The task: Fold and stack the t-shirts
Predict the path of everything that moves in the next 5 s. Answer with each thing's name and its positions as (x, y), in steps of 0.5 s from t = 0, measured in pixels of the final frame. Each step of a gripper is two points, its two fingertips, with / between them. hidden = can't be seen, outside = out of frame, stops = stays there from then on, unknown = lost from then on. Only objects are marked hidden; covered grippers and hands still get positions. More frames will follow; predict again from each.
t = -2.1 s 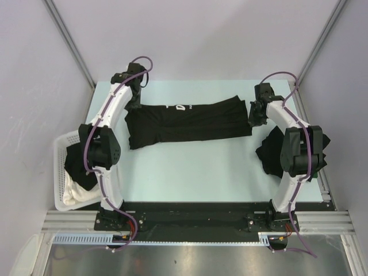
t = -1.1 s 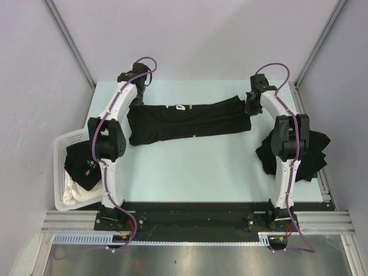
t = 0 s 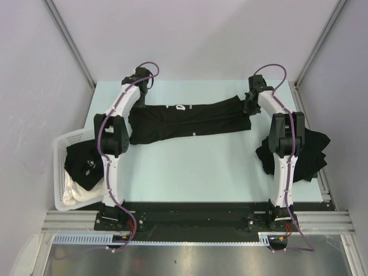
robot's left gripper: (133, 110)/(133, 110) (130, 111)/(138, 111) (128, 108)/(135, 109) (139, 111)/(147, 110) (151, 105)/(157, 105) (149, 111)/(155, 111) (149, 112)/(155, 112) (149, 112)/(155, 111) (150, 111)/(156, 110) stops
robot's right gripper: (248, 115)/(248, 115) (243, 111)/(251, 112) (238, 102)/(256, 103) (238, 94)/(257, 96) (240, 109)/(259, 110) (241, 124)/(259, 125) (245, 123)/(261, 126) (244, 125)/(257, 127) (248, 125)/(254, 126) (248, 126)/(249, 126) (245, 130)/(245, 130)

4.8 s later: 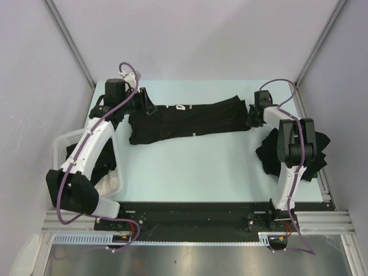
black t-shirt with white lettering: (188, 121) (186, 123) (185, 127) (188, 136) (190, 140) (192, 142) stops
robot's left gripper: (151, 109)/(157, 109) (151, 109)/(157, 108) (149, 107)/(155, 106) (149, 107)/(155, 107) (148, 107)/(155, 107) (146, 115)/(153, 114) (134, 123)/(145, 121) (129, 128)/(140, 125) (129, 135)/(140, 131) (132, 137)/(142, 134) (131, 131)/(141, 127)
robot's right gripper: (248, 126)/(248, 126) (238, 138)/(238, 138) (243, 146)/(243, 146) (245, 164)/(245, 164) (245, 174)/(247, 174) (235, 165)/(255, 167) (213, 121)/(231, 120) (189, 95)/(205, 94) (184, 98)/(198, 98) (200, 100)/(214, 100) (209, 99)/(223, 100)

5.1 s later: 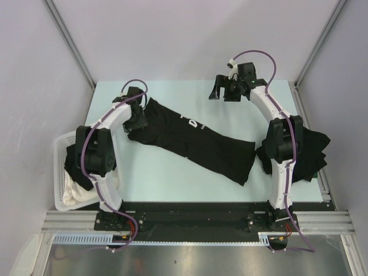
black t-shirt with white lettering: (193, 143) (193, 143) (193, 143) (193, 143) (193, 142) (194, 140) (196, 138) (198, 136) (201, 134) stops
robot's left gripper: (131, 132)/(141, 129) (131, 136)/(143, 133) (135, 135)/(145, 132) (136, 136)/(146, 133) (143, 133)/(143, 133) (144, 128)/(144, 128) (148, 120)/(148, 120) (155, 112)/(155, 112) (160, 107)/(162, 106) (155, 104)/(160, 103) (163, 116)/(169, 116)
robot's right gripper: (209, 98)/(224, 100) (210, 98)/(224, 100) (213, 101)/(227, 103) (217, 99)/(232, 101) (218, 101)/(233, 102) (218, 102)/(233, 104) (214, 104)/(229, 105) (211, 112)/(227, 112) (216, 115)/(232, 115) (216, 115)/(233, 114) (222, 109)/(239, 109)

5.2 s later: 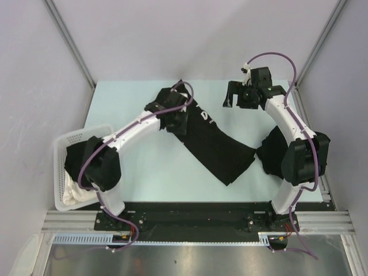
robot's left gripper: (178, 132)/(184, 132) (198, 159)/(204, 162) (214, 178)/(219, 182) (223, 177)/(228, 181) (228, 181)/(233, 186) (231, 182)/(236, 187) (233, 182)/(236, 185) (232, 183)/(232, 183) (215, 190)/(215, 190) (210, 192)/(210, 192) (206, 192)/(209, 194)
robot's right gripper: (224, 105)/(241, 107) (234, 97)/(252, 99) (248, 95)/(266, 98) (249, 96)/(268, 99) stops

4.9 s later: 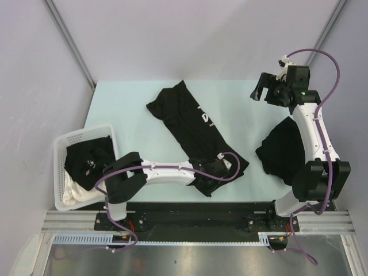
black t-shirt with white lettering: (196, 138) (196, 138) (196, 138) (196, 138) (196, 138) (195, 139) (190, 143) (183, 147) stops
robot's left gripper: (207, 192)/(209, 194) (214, 186)/(217, 189) (212, 187)/(216, 191) (210, 187)/(215, 193) (211, 189)/(212, 189) (209, 191)/(209, 191) (192, 199)/(192, 199) (167, 207)/(167, 207) (167, 200)/(169, 201) (169, 189)/(177, 195) (155, 188)/(166, 194)
robot's right gripper: (252, 96)/(270, 100) (252, 96)/(270, 100) (253, 97)/(271, 101) (254, 97)/(272, 102) (254, 97)/(272, 102) (253, 96)/(271, 101) (251, 94)/(268, 99) (248, 94)/(265, 99) (244, 96)/(259, 101) (233, 103)/(249, 107) (230, 114)/(246, 116)

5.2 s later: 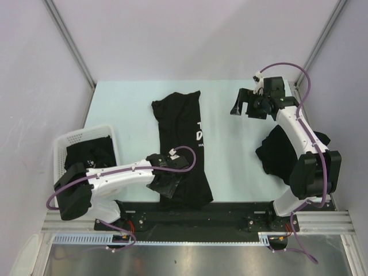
robot's left gripper: (155, 189)/(167, 195) (153, 199)/(165, 203) (158, 201)/(170, 204) (162, 203)/(170, 205) (166, 204)/(166, 204) (177, 188)/(177, 188) (172, 190)/(172, 190) stops
robot's right gripper: (231, 113)/(248, 116) (234, 112)/(250, 115) (236, 111)/(252, 114) (237, 111)/(253, 115) (237, 114)/(254, 117) (228, 131)/(245, 132) (229, 154)/(246, 156) (219, 175)/(235, 176) (204, 188)/(222, 188) (201, 186)/(217, 189) (201, 194)/(216, 197)

